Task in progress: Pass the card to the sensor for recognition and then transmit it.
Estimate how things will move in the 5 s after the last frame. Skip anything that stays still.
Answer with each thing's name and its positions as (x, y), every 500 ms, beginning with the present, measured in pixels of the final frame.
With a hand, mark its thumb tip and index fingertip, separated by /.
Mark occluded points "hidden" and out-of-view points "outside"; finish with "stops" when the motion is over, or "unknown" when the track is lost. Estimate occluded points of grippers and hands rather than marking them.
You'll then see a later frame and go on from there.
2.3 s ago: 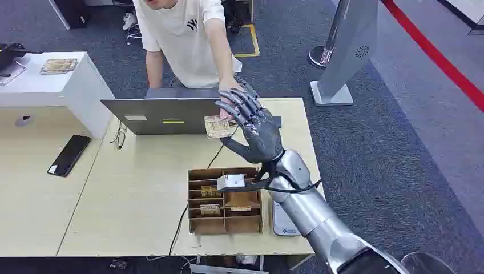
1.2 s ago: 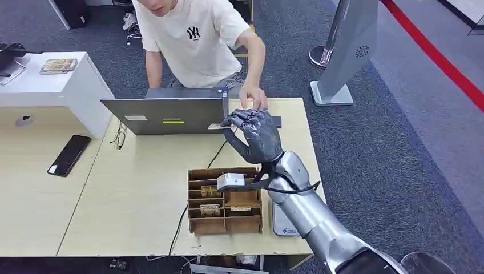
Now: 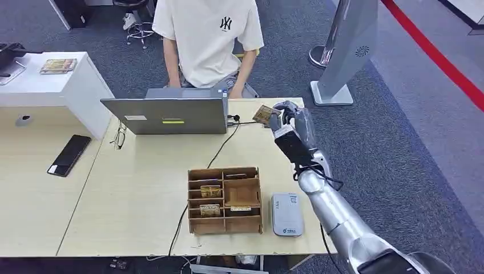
yellow printed hotel card: (266, 116) (275, 131) (283, 146) (291, 158) (296, 164) (299, 170) (301, 178) (296, 188) (290, 199) (286, 206) (284, 210)
five-fingered robot hand: (273, 118)/(275, 111) (281, 132)/(281, 125) (289, 146)/(287, 139) (297, 158)/(293, 151) (301, 163)/(297, 155) (304, 167)/(302, 159) (306, 173)/(306, 166) (301, 183)/(300, 176) (294, 193)/(293, 186) (290, 199)/(289, 192) (288, 203)/(286, 196)

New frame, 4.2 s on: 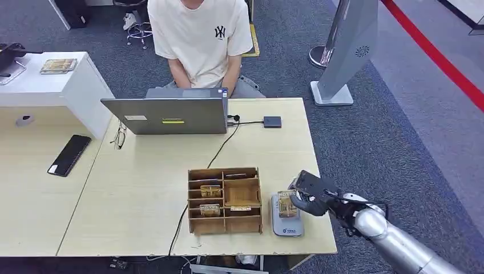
yellow printed hotel card: (287, 204) (285, 208) (283, 212) (281, 214) (282, 211) (285, 200) (285, 202) (284, 206) stops
five-fingered robot hand: (292, 197)/(290, 189) (289, 201)/(288, 193) (287, 205)/(285, 197) (286, 207)/(284, 199) (286, 204)/(284, 196) (289, 192)/(287, 185) (288, 194)/(287, 187) (287, 199)/(286, 190) stops

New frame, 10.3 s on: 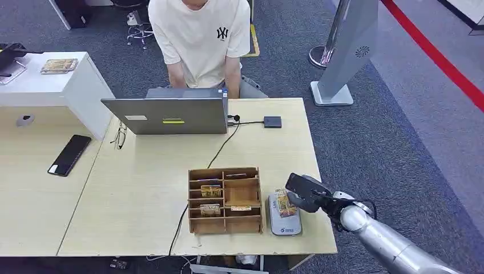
yellow printed hotel card: (286, 203) (286, 202) (286, 202) (285, 202) (283, 184) (268, 167) (250, 151) (220, 127) (196, 103) (188, 94) hidden
five-fingered robot hand: (288, 194)/(287, 188) (288, 194)/(287, 188) (288, 194)/(287, 188) (288, 194)/(287, 188) (287, 177)/(286, 170) (275, 160)/(274, 153) (260, 145)/(259, 138) (230, 121)/(228, 113) (205, 97)/(203, 88) (197, 88)/(196, 77) (199, 90)/(202, 73)
human hand on the right: outside outside outside outside outside outside outside outside outside (207, 65)/(207, 71) (212, 80)/(216, 85)

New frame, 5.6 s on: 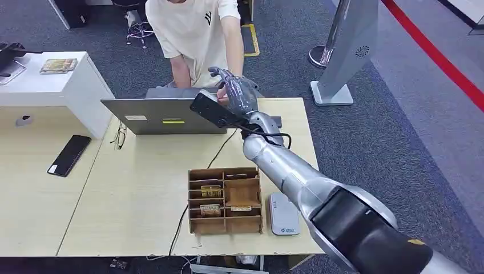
five-fingered robot hand: (202, 92)/(209, 70) (198, 112)/(206, 70) (197, 149)/(209, 95) (217, 175)/(226, 120) (227, 169)/(228, 147) (230, 173)/(229, 150) (236, 175)/(233, 151) (239, 176)/(234, 156) (237, 179)/(231, 157) (235, 182)/(228, 158) (235, 180)/(228, 161)
human hand on the right: (219, 97)/(225, 101) (264, 107)/(271, 109) (268, 107)/(274, 109) (267, 107)/(272, 109) (267, 107)/(272, 109) (265, 104)/(270, 108) (250, 99)/(256, 102) outside outside outside outside

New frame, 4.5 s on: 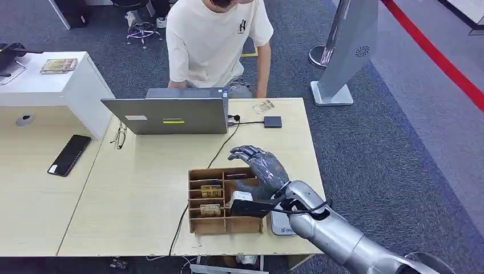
yellow printed hotel card: (237, 176) (237, 176) (237, 176) (238, 175) (238, 174) (238, 173) (240, 171) (240, 163) (237, 150) (223, 127) (207, 107)
five-fingered robot hand: (235, 182)/(228, 158) (235, 180)/(228, 161) (234, 182)/(231, 168) (237, 179)/(235, 170) (238, 176)/(237, 170) (239, 174)/(237, 168) (243, 171)/(240, 163) (244, 161)/(243, 153) (243, 148)/(241, 139) (233, 132)/(225, 125) (217, 114)/(207, 106)
human hand on the right: outside outside outside outside outside outside outside outside outside (223, 80)/(228, 86) (194, 68)/(210, 78)

